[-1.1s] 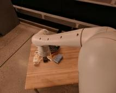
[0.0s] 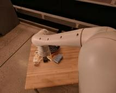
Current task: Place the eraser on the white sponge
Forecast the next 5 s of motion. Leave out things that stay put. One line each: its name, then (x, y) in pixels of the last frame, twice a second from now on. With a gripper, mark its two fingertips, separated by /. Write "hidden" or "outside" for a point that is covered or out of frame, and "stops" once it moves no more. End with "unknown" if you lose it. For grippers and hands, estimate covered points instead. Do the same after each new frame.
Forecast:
robot's right gripper: (40, 62)/(52, 60) (40, 62)/(52, 60) (40, 57)/(51, 56) (38, 53)/(49, 51) (39, 52)/(50, 50) (39, 52)/(49, 49) (42, 52)/(52, 51) (42, 52)/(51, 52) (40, 54)/(48, 53) (40, 56)/(49, 55) (41, 56)/(48, 55)

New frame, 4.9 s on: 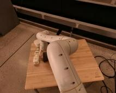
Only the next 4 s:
black eraser: (45, 57) (45, 57) (45, 54) (46, 51) (49, 51) (54, 55) (57, 56) stops
robot's right gripper: (41, 56)/(49, 55) (43, 56)/(46, 56) (43, 55)/(46, 54) (43, 47)/(46, 46) (49, 50)/(52, 50) (54, 53)/(57, 53) (56, 55)/(59, 55) (58, 55)/(61, 55) (57, 54)/(60, 55)

